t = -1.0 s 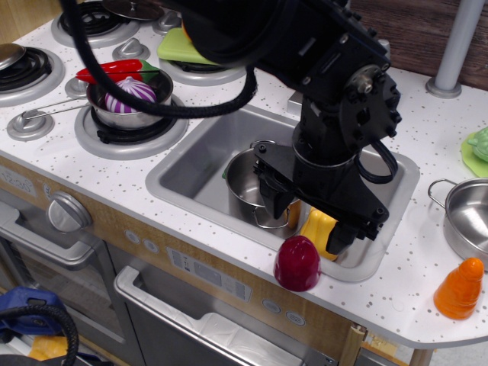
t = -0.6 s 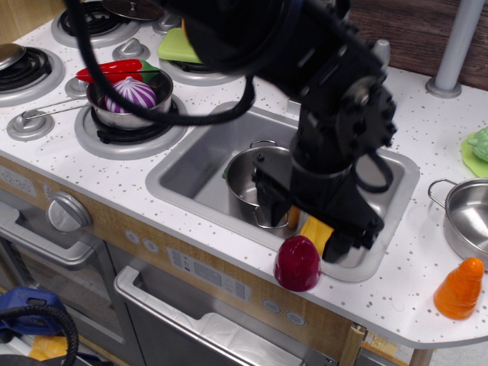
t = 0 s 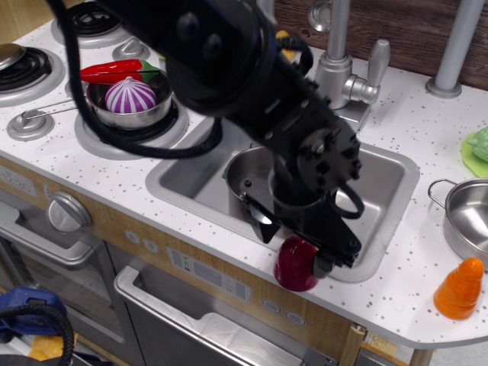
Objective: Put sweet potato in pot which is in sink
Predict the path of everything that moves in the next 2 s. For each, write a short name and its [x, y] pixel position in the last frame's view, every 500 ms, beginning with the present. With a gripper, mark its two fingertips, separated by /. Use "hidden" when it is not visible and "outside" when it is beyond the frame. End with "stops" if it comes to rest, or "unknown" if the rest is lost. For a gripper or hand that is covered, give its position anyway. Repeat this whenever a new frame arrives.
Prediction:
dark red toy sweet potato: [297, 264] [297, 264] [296, 265] [279, 226] [258, 179]
black robot gripper: [266, 242]/[319, 277] [267, 265]/[321, 296] [269, 267]/[316, 295] [255, 224]/[295, 254] [242, 176]/[274, 204]

